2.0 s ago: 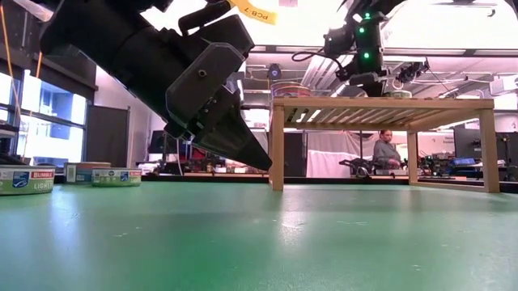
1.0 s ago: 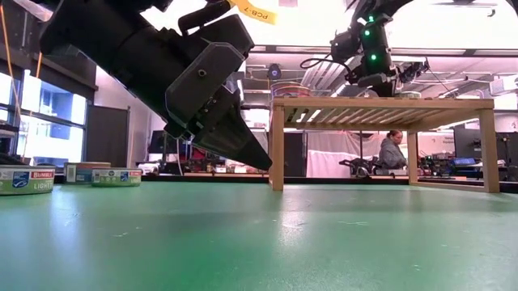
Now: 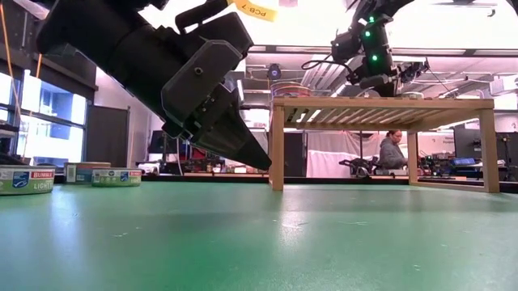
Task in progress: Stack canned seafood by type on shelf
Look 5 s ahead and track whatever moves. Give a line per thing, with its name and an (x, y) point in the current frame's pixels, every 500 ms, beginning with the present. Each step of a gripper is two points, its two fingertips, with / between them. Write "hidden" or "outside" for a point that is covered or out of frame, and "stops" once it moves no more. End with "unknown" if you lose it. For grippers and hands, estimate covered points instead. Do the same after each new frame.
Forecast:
green Bumble Bee tuna can: (19, 180) (19, 180) (19, 180) (19, 180) (19, 180) (26, 164) (57, 158) (93, 159) (122, 160) (144, 161) (153, 161)
robot's left gripper: (267, 164)/(267, 164) (267, 164)/(267, 164) (267, 164)/(267, 164) (242, 139)/(242, 139) (53, 107)/(53, 107) (29, 175)/(29, 175) (83, 129)/(83, 129) (79, 93)/(79, 94) (89, 146)/(77, 153) (108, 156)/(107, 160) (148, 151)/(164, 149)
robot's right gripper: (391, 108)/(391, 108) (354, 84)/(354, 84) (325, 48)/(325, 48) (301, 48)/(300, 52) (285, 33)/(267, 55) (327, 38)/(297, 73) (364, 37)/(341, 62) (362, 58)/(341, 78) (364, 71)/(342, 88) (365, 119)/(344, 130) (358, 108)/(339, 119)

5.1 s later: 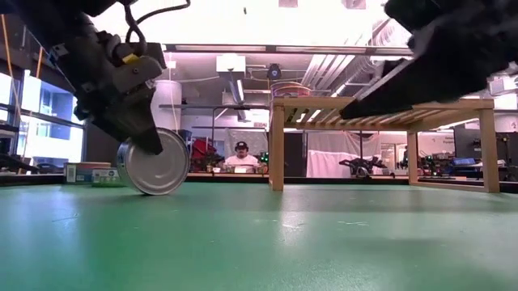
green Bumble Bee tuna can: (154, 161) (201, 142) (202, 145) (208, 106) (192, 112) (189, 129) (168, 134) (32, 188) (30, 188) (58, 189) (133, 189)
robot's left gripper: (148, 153)/(160, 152) (191, 141)/(195, 132) (192, 147)/(195, 130) (203, 104)/(202, 83) (195, 108)/(194, 87) (193, 126)/(194, 105) (195, 131)/(197, 103) (199, 146)/(198, 94) (38, 132)/(13, 100) outside (109, 198)/(91, 196)
robot's right gripper: (360, 109)/(342, 117) (365, 109)/(339, 111) (289, 146)/(278, 143) (234, 98)/(241, 94) (202, 120)/(210, 96) (199, 143)/(203, 111) (200, 143)/(203, 120) (216, 175)/(217, 159) (206, 180)/(209, 173) (193, 163)/(203, 172) (183, 179)/(196, 183)

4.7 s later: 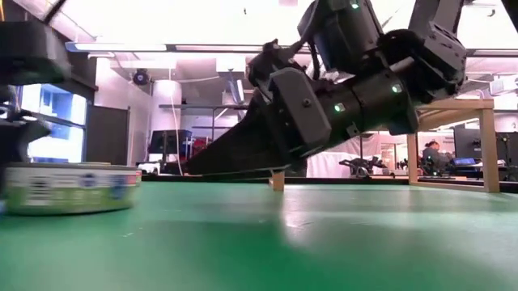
green Bumble Bee tuna can: (71, 189) (175, 188) (178, 186) (205, 186) (280, 132) (353, 65) (376, 88) hidden hidden (386, 99) (409, 99)
robot's left gripper: (24, 203)/outside (133, 198)/(121, 197) (153, 195)/(144, 193) (121, 203)/(113, 202) (123, 194)/(117, 193) (155, 169)/(152, 167) (163, 159)/(160, 157) (167, 154)/(165, 151) (173, 147)/(172, 142) stops
robot's right gripper: (188, 169)/(204, 179) (181, 202)/(196, 202) (175, 200)/(190, 200) (208, 204)/(212, 205) (293, 118)/(287, 138) (367, 48)/(376, 63) (399, 78)/(420, 84) (378, 59)/(394, 65) (368, 84)/(376, 85) (375, 104)/(375, 104) (417, 99)/(417, 99)

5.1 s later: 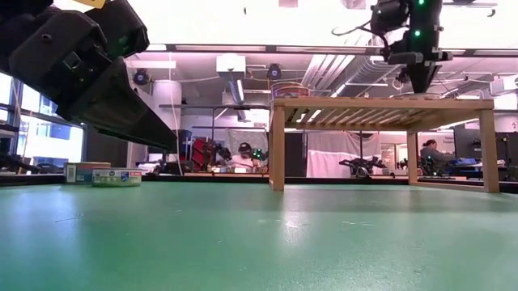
green Bumble Bee tuna can: (117, 177) (117, 177) (117, 177) (117, 177) (117, 177) (117, 177) (117, 177) (134, 178) (171, 182) (192, 184) (228, 186)
robot's left gripper: (174, 145)/(174, 140) (174, 145)/(174, 140) (174, 145)/(173, 140) (187, 125)/(190, 118) (210, 125)/(215, 117) (158, 133)/(169, 130) (111, 149)/(120, 152) (121, 175)/(124, 176) (171, 173)/(173, 172) (277, 129)/(278, 127) (210, 149)/(211, 149)
robot's right gripper: (419, 99)/(419, 99) (423, 100)/(423, 100) (419, 93)/(425, 92) (364, 35)/(367, 44) (360, 71)/(358, 83) (334, 139)/(333, 143) (301, 148)/(302, 148) (320, 155)/(318, 155) (423, 154)/(413, 153) (465, 154)/(456, 156) (423, 154)/(422, 155)

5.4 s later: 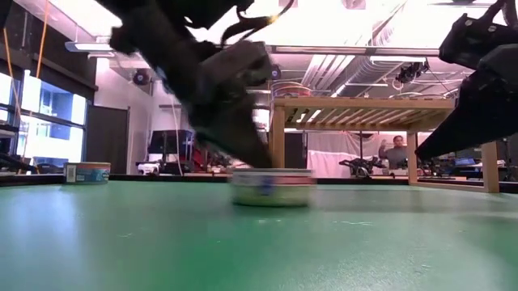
green Bumble Bee tuna can: (272, 188) (319, 190) (319, 190) (319, 190) (321, 190) (324, 190) (326, 187) (327, 190) (329, 191) (315, 191) (311, 186)
robot's left gripper: (254, 183)/(255, 183) (330, 109)/(332, 107) (231, 161)/(231, 161) (247, 187)/(248, 187) (289, 202)/(290, 201) (294, 198)/(294, 198) (279, 188)/(279, 188) (273, 180)/(273, 180) (284, 184)/(284, 184) (279, 187)/(279, 187) (264, 177)/(264, 177)
robot's right gripper: (417, 155)/(420, 156) (444, 181)/(437, 182) (422, 166)/(397, 172) (387, 210)/(353, 199) (343, 197)/(329, 192) (341, 200)/(322, 195) (351, 198)/(335, 203) (364, 211)/(341, 208) (364, 209)/(331, 200) (325, 205)/(302, 196) (327, 206)/(306, 202)

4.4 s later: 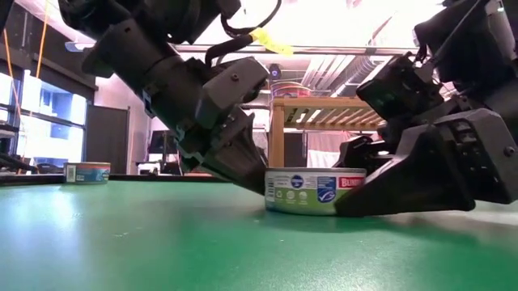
green Bumble Bee tuna can: (316, 192) (312, 187) (334, 141) (375, 74) (405, 56) (428, 67) (430, 77) (428, 86) (425, 89) stops
robot's left gripper: (279, 187)/(279, 187) (282, 171)/(282, 171) (222, 182)/(222, 182) (224, 176)/(224, 176) (251, 149)/(251, 149) (264, 136)/(264, 136) (263, 134)/(263, 134) (265, 129)/(265, 129) stops
robot's right gripper: (329, 208)/(304, 197) (318, 192)/(299, 192) (361, 185)/(335, 182) (379, 51)/(375, 67) (410, 56)/(433, 59) (421, 71)/(452, 68) (418, 81)/(450, 79) (415, 97)/(445, 93) (413, 99)/(444, 95) (418, 91)/(449, 87) (426, 73)/(456, 72)

